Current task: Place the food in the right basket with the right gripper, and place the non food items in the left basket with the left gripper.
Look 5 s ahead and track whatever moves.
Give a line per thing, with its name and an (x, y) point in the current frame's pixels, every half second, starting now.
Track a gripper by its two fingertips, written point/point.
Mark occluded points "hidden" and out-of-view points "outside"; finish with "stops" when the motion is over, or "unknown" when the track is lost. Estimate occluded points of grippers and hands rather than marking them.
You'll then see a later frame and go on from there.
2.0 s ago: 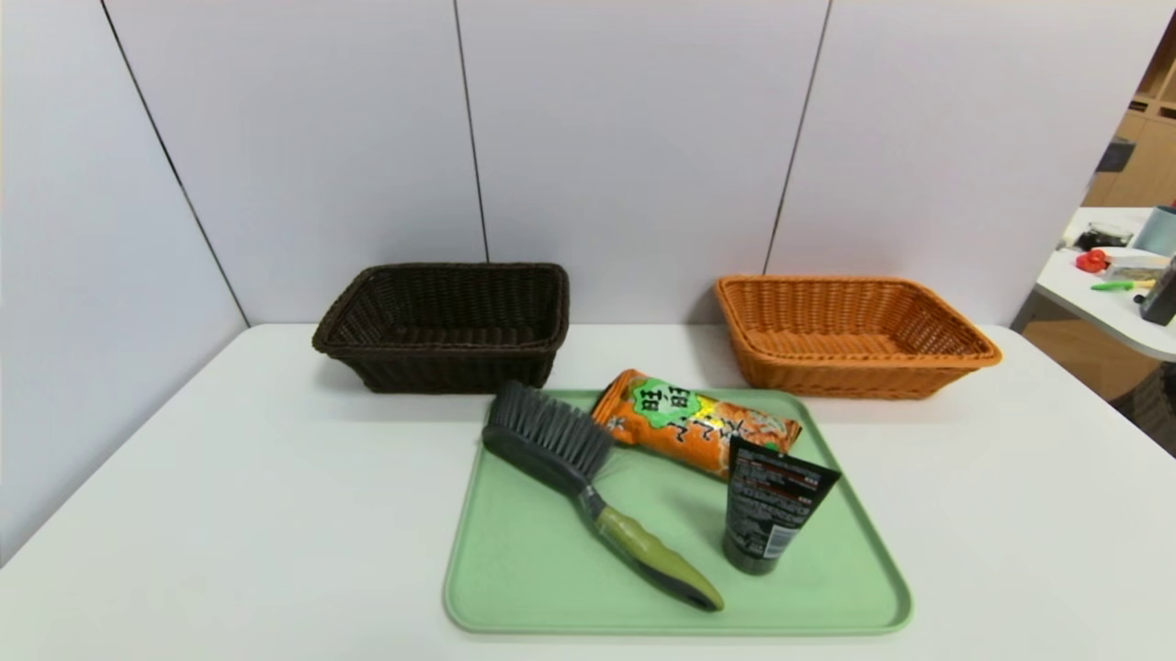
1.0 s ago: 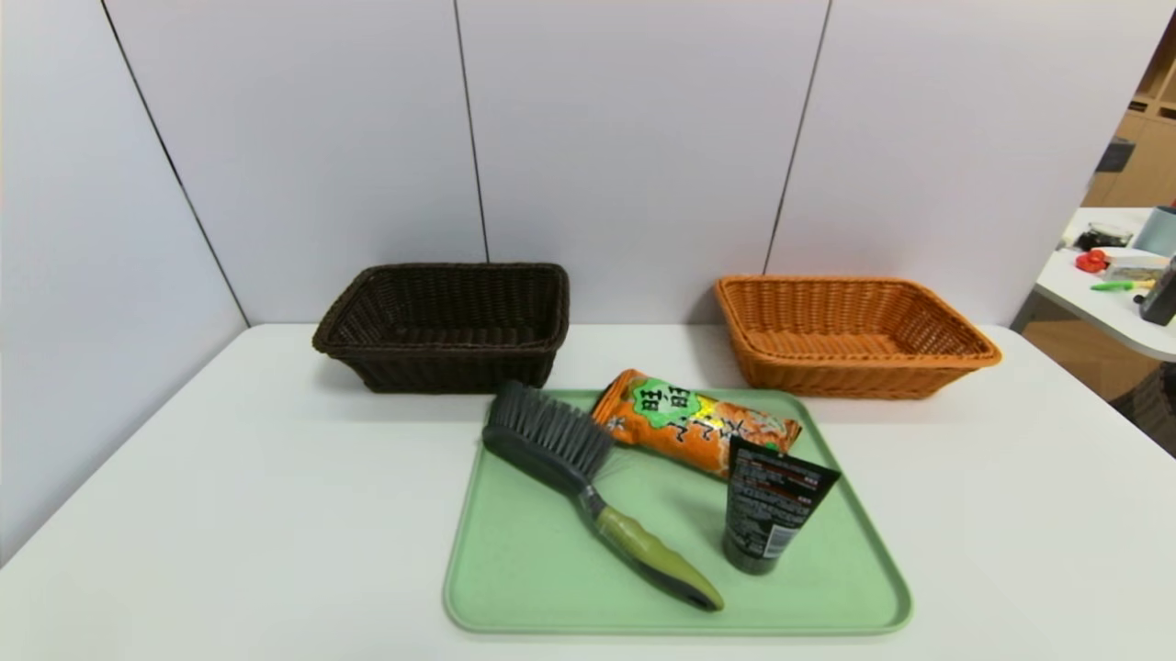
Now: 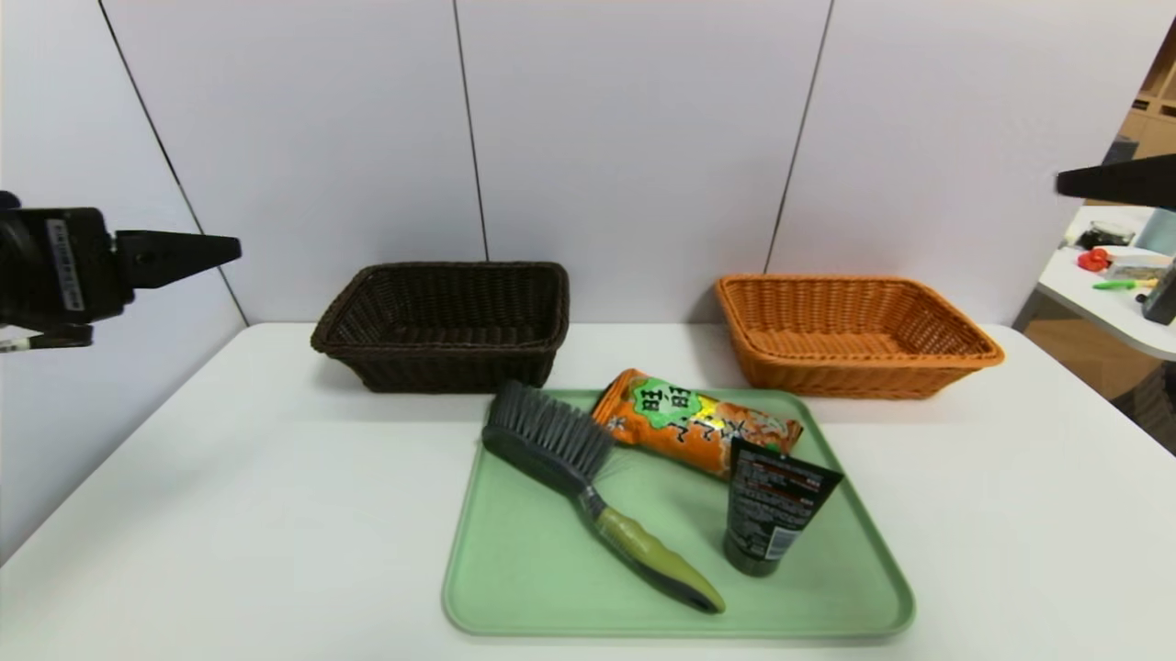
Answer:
orange snack bag: (696, 424) (696, 424) (696, 424) (696, 424) (696, 424) (696, 424) (696, 424) (696, 423) (698, 420) (707, 405) (720, 368)
robot's left gripper: (124, 259)/(244, 260) (220, 292)/(326, 297) (222, 303)/(328, 310) (216, 303)/(324, 310) (218, 303)/(325, 310) (219, 304)/(326, 312) (219, 301)/(327, 308) (222, 303)/(329, 311) (227, 309)/(333, 318) (228, 319)/(333, 329) (231, 324)/(336, 334)
robot's right gripper: (1038, 196)/(1141, 177) (792, 272)/(870, 247) (688, 351)/(754, 307) (666, 383)/(728, 328) (651, 422)/(710, 367) (659, 436)/(715, 383) (666, 447)/(721, 396) (666, 456)/(720, 405) (679, 450)/(712, 418) (694, 431)/(705, 420) (698, 407)/(712, 397)

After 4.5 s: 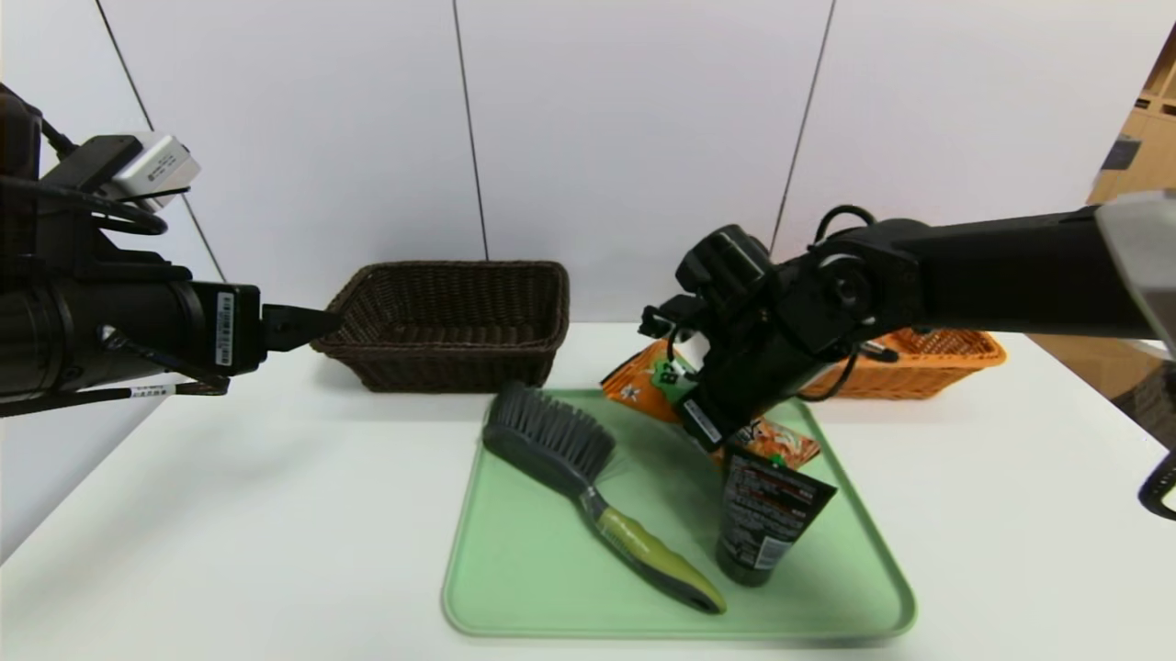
orange snack bag: (707, 404) (721, 365) (734, 327) (756, 293) (797, 269) (839, 244) (853, 243) (836, 281) stops
robot's left gripper: (227, 320)/(333, 329) (231, 324)/(336, 334) (238, 326)/(343, 337) (248, 330)/(353, 343) (261, 336)/(363, 352) (261, 340)/(364, 356) (262, 344)/(364, 360) (264, 343)/(365, 359) (281, 334)/(386, 356) (388, 352)/(486, 392) (507, 395)/(602, 447)
robot's right gripper: (694, 429)/(705, 418) (697, 406)/(711, 395) (693, 361)/(707, 350) (755, 260)/(772, 251) (871, 195)/(890, 191) (860, 222)/(877, 219) (839, 241)/(864, 236) (827, 245)/(883, 234) (862, 245)/(940, 230) (964, 229)/(1072, 208) (1097, 256)/outside

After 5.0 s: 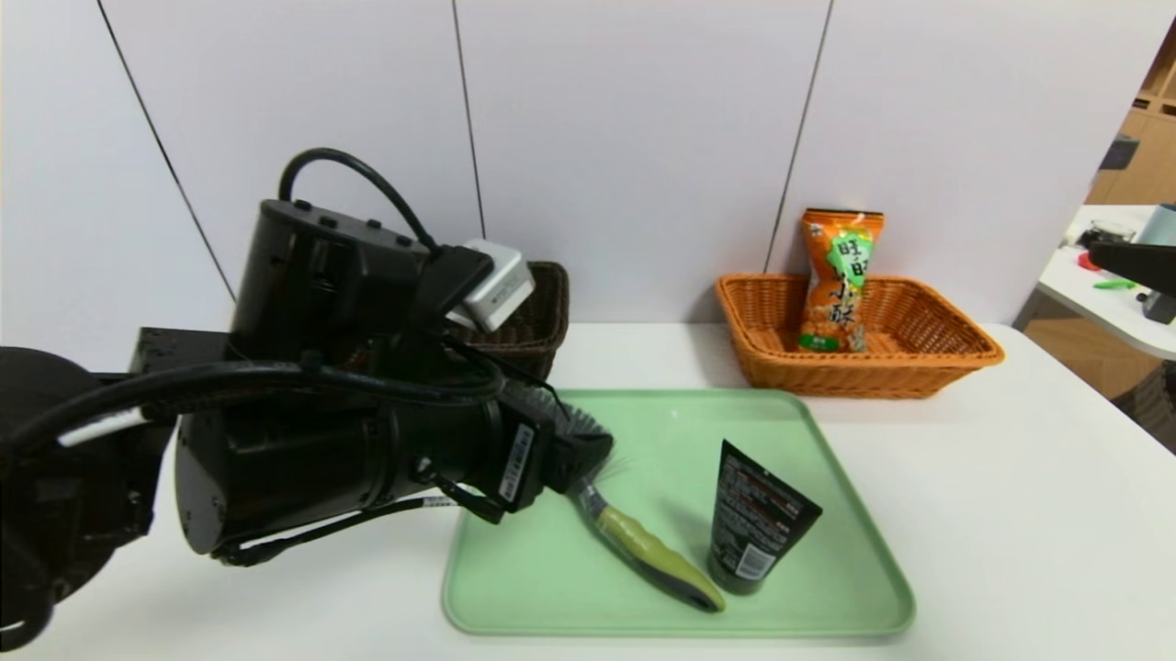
black cosmetic tube: (757, 521) (757, 521) (757, 521) (757, 521) (757, 521) (758, 526) (779, 547) (766, 546) (753, 545) (733, 454) (667, 323)
robot's left gripper: (507, 395)/(602, 447) (615, 451)/(702, 527) (671, 442)/(743, 517) (676, 462)/(738, 528) (695, 472)/(756, 545) (759, 486)/(826, 573) (806, 514)/(827, 539) (805, 529)/(814, 541) (787, 515)/(797, 524) (751, 408)/(763, 413) (680, 287)/(693, 287)
robot's right gripper: (1097, 256)/outside outside outside outside outside outside outside outside outside outside outside

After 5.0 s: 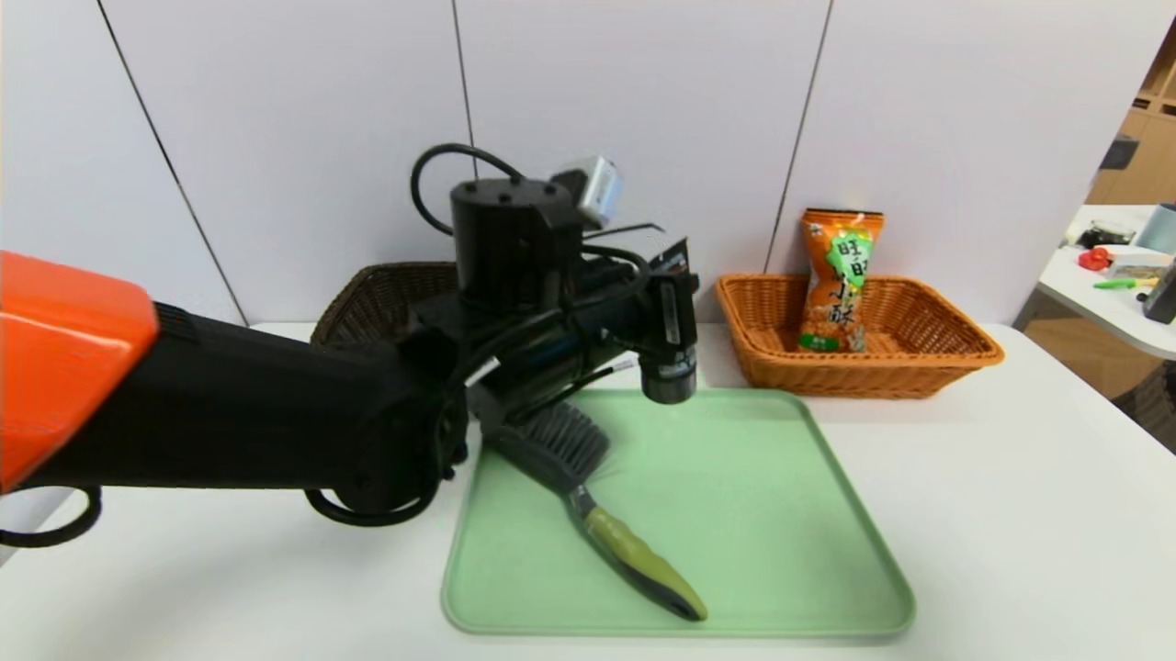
black cosmetic tube: (667, 323) (525, 246) (445, 220) (413, 237) (417, 288) (425, 323) (421, 323) (421, 323) hidden hidden hidden
robot's left gripper: (680, 287)/(693, 287) (544, 215)/(556, 214) (437, 167)/(448, 166) (422, 206)/(432, 205) (416, 219)/(434, 217) (403, 223)/(452, 217) (407, 198)/(481, 198) (392, 292)/(492, 288) (425, 336)/(538, 316) (475, 421)/(591, 392) (506, 464)/(616, 439)
robot's right gripper: outside (1164, 318)/outside (1149, 324)/outside (1147, 326)/outside (1143, 329)/outside (1130, 337)/outside (1113, 358)/outside (1113, 375)/outside (1111, 403)/outside (1123, 439)/outside (1128, 464)/outside

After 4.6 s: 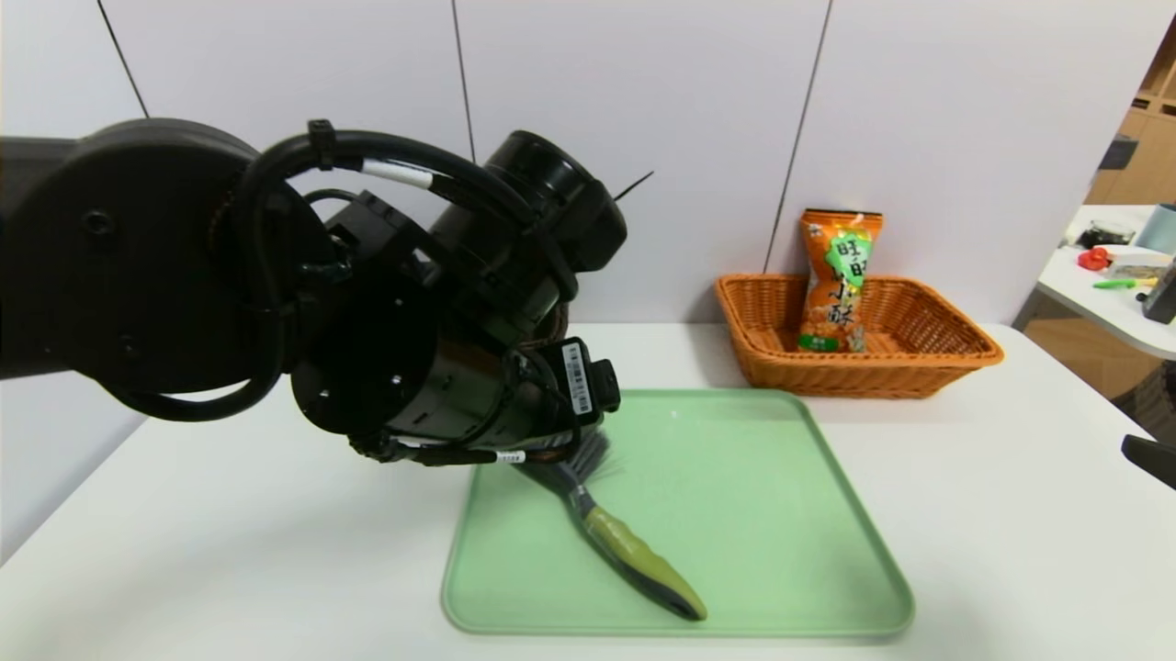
robot's left gripper: (481, 433)/(597, 405) (508, 470)/(617, 447) (531, 476)/(630, 457) (534, 481)/(629, 463) (504, 483)/(600, 461) (503, 483)/(598, 460) (498, 495)/(595, 476) (502, 501)/(599, 483) (506, 502)/(602, 484) (533, 498)/(579, 489) (550, 496)/(566, 493)
robot's right gripper: (1123, 447)/outside (1129, 466)/outside (1129, 499)/outside (1139, 543)/outside (1130, 535)/outside (1129, 540)/outside (1127, 540)/outside (1126, 540)/outside (1125, 539)/outside (1127, 541)/outside (1135, 539)/outside

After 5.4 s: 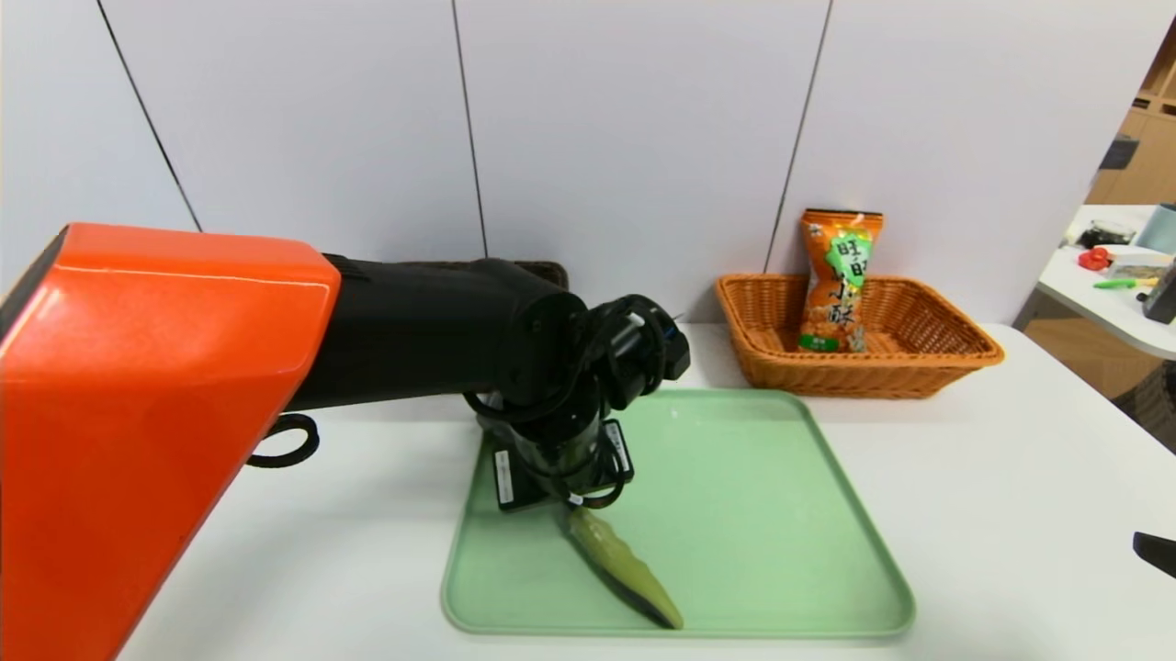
green-handled brush: (573, 492) (587, 489) (607, 485) (628, 481) (649, 477) (645, 442) (642, 407) (645, 367) (669, 305) (577, 221) (489, 204)
robot's left gripper: (551, 494)/(567, 491) (569, 486)/(584, 482) (574, 485)/(588, 481) (591, 483)/(606, 478) (626, 485)/(641, 480) (631, 467)/(648, 462) (622, 432)/(639, 426) (620, 374)/(637, 367) (634, 300)/(652, 291) (548, 234)/(564, 224) (460, 220)/(473, 210)
robot's right gripper: (1136, 542)/outside (1143, 554)/outside (1143, 554)/outside (1130, 552)/outside (1122, 550)/outside (1122, 550)/outside (1121, 555)/outside (1121, 559)/outside (1122, 560)/outside (1124, 561)/outside (1122, 572)/outside

